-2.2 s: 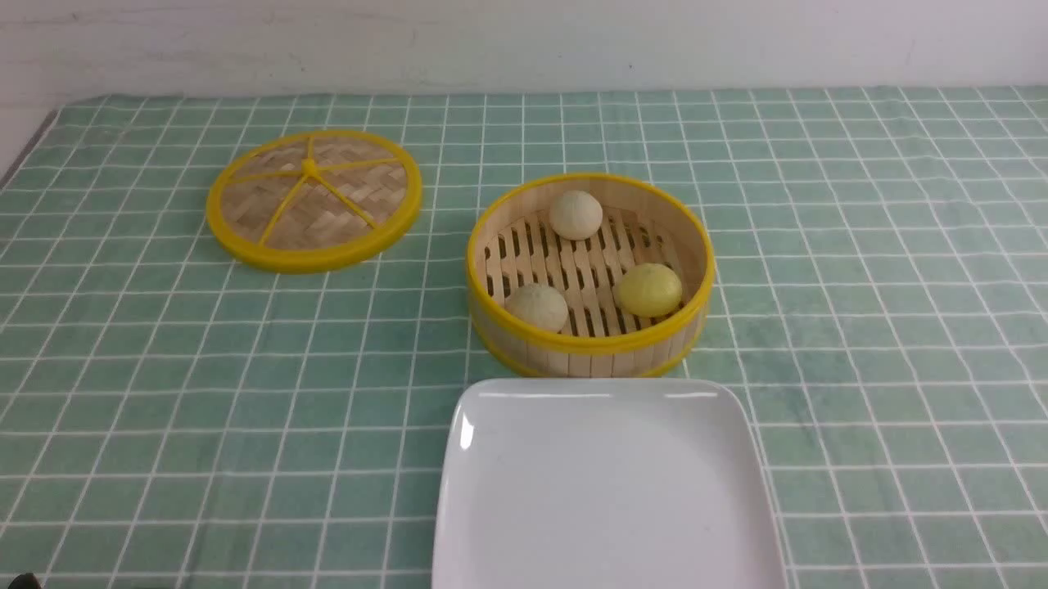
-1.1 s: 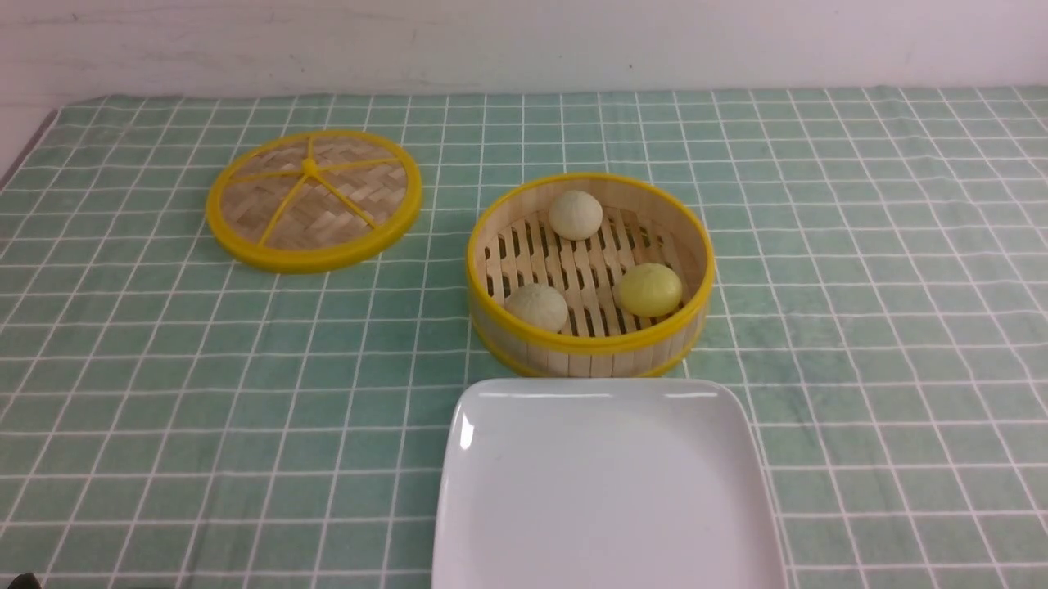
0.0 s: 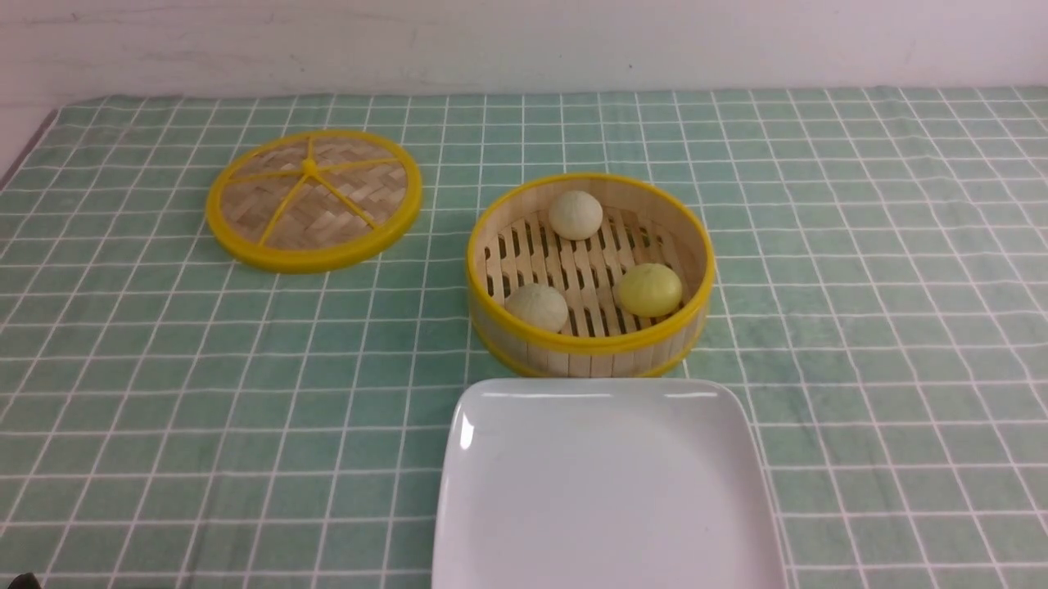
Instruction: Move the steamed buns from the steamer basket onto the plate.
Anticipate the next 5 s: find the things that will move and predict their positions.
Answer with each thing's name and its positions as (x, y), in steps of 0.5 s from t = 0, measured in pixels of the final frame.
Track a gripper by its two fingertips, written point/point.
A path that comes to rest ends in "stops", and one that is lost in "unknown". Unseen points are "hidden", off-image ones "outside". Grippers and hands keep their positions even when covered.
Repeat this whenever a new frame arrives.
robot's left gripper: outside outside outside/(32, 522) outside/(34, 501) outside/(14, 385) (85, 218)/(147, 209) (259, 220)/(297, 210) (281, 246)/(318, 238) (348, 238)/(390, 255) (328, 168)/(377, 191) (347, 172)/(393, 186)
robot's right gripper: outside outside outside outside outside (961, 109)/(986, 98) (757, 155)/(773, 142) (668, 233)/(694, 210) (648, 282)/(675, 254) (630, 299)/(655, 271) (649, 294)/(654, 287)

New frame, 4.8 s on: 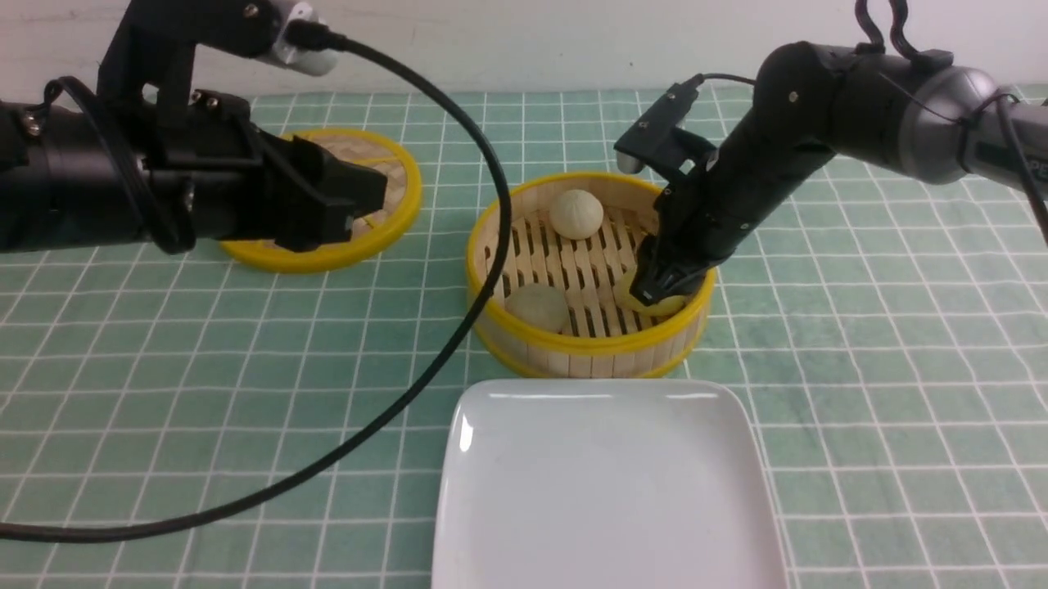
yellow steamed bun: (650, 290) (649, 262) (686, 121) (742, 129) (716, 301) (696, 447) (704, 461) (700, 495) (702, 486) stops
robot's left gripper: (332, 167)/(381, 187) (379, 250)/(418, 260) (414, 223)/(450, 233) (430, 195)/(466, 204) (449, 218)/(482, 226) (504, 195)/(539, 204) (494, 262)/(529, 269) (496, 260)/(530, 272) (499, 252)/(537, 268) (542, 290)/(580, 309) (531, 285)/(570, 306)
robot's right gripper: (637, 298)/(654, 277) (648, 253)/(648, 252) (695, 105)/(696, 104) (748, 114)/(749, 113) (717, 415)/(718, 413) (694, 436)/(695, 434) (700, 449)/(710, 431) (689, 420)/(720, 365) (761, 249)/(811, 180) (787, 257)/(834, 189) (788, 258)/(834, 192)

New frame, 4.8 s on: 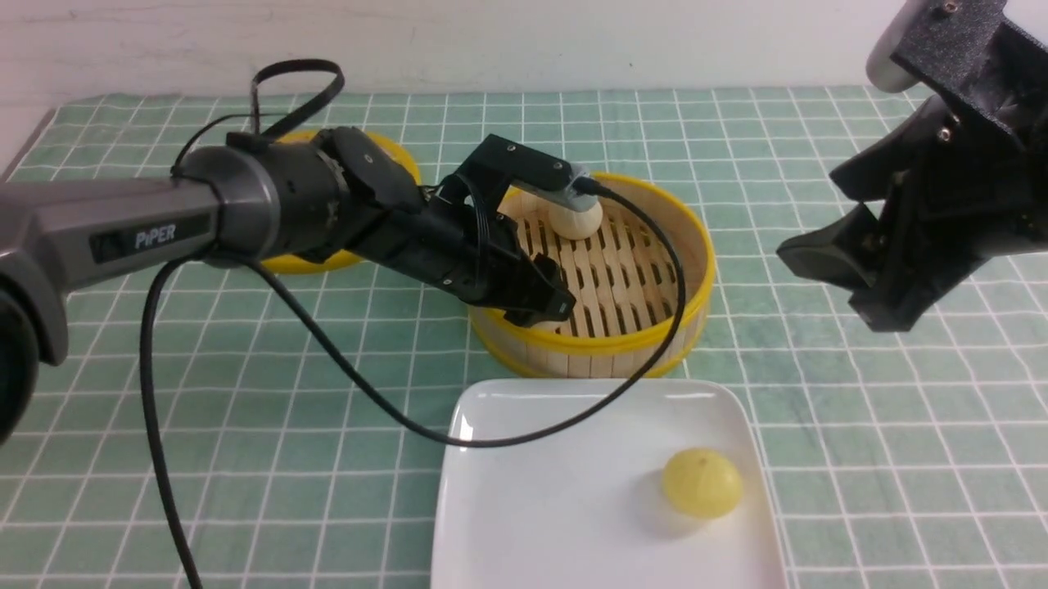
beige steamed bun: (535, 309) (532, 308) (503, 311) (473, 314) (463, 443) (503, 434) (499, 468) (503, 476) (506, 484) (509, 492) (509, 492)
robot's left gripper: (535, 288)/(573, 309) (537, 287)/(556, 297) (547, 253)/(550, 255) (471, 207)/(475, 209) (470, 417)/(474, 419) (509, 411)/(512, 413) (507, 449)/(511, 451) (506, 428)/(558, 451) (484, 220)/(540, 255) (409, 116)/(474, 149) (469, 59)/(529, 73)
robot's right gripper: (788, 258)/(834, 192) (788, 258)/(834, 192) (784, 244)/(832, 178) (796, 216)/(847, 148) (800, 207)/(854, 139) (795, 229)/(847, 163) (797, 244)/(847, 179) (798, 246)/(848, 180) (785, 174)/(831, 119) (767, 161)/(810, 117) (830, 187)/(874, 141)

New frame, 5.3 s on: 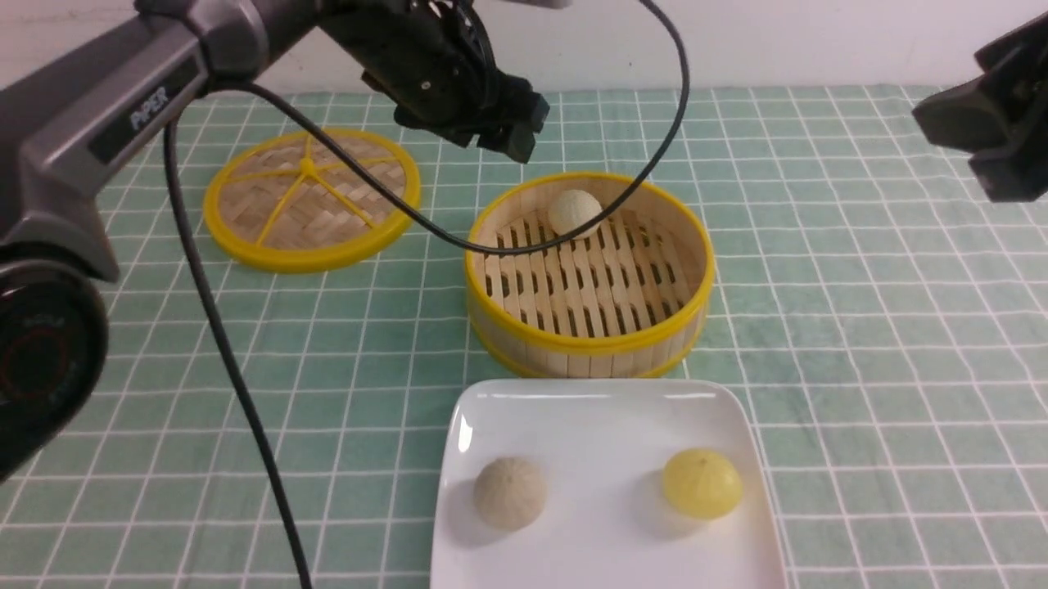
beige steamed bun: (575, 214) (575, 214) (575, 214) (575, 214) (575, 214) (575, 214) (575, 214) (574, 213) (569, 226) (560, 277) (551, 328)
robot's left gripper: (479, 136)/(531, 150) (503, 158)/(551, 173) (531, 166)/(578, 180) (549, 186)/(591, 202) (557, 177)/(598, 199) (555, 178)/(595, 200) (565, 215)/(600, 234) (582, 209)/(584, 210) (572, 165)/(574, 167) (516, 39)/(520, 40) (553, 206)/(556, 208)
robot's right gripper: (929, 121)/(988, 71) (999, 138)/outside (992, 145)/outside (982, 146)/(1045, 97) (982, 146)/(1045, 97) (982, 146)/(1045, 97) (980, 147)/(1042, 98) (964, 153)/(1024, 103) (966, 147)/(1027, 96) outside outside

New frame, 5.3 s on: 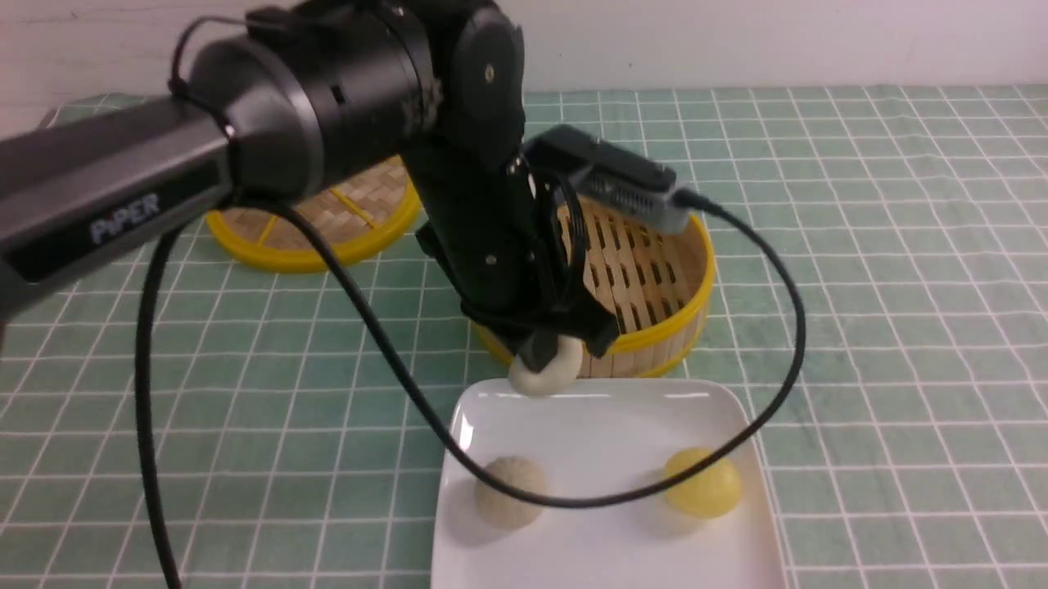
beige steamed bun: (545, 362) (560, 391) (575, 421) (586, 451) (583, 482) stops
robot's left gripper: (542, 350)/(545, 352) (588, 428)/(591, 429) (581, 446)/(586, 449) (569, 434)/(602, 454) (588, 365)/(635, 392) outside outside outside outside outside outside

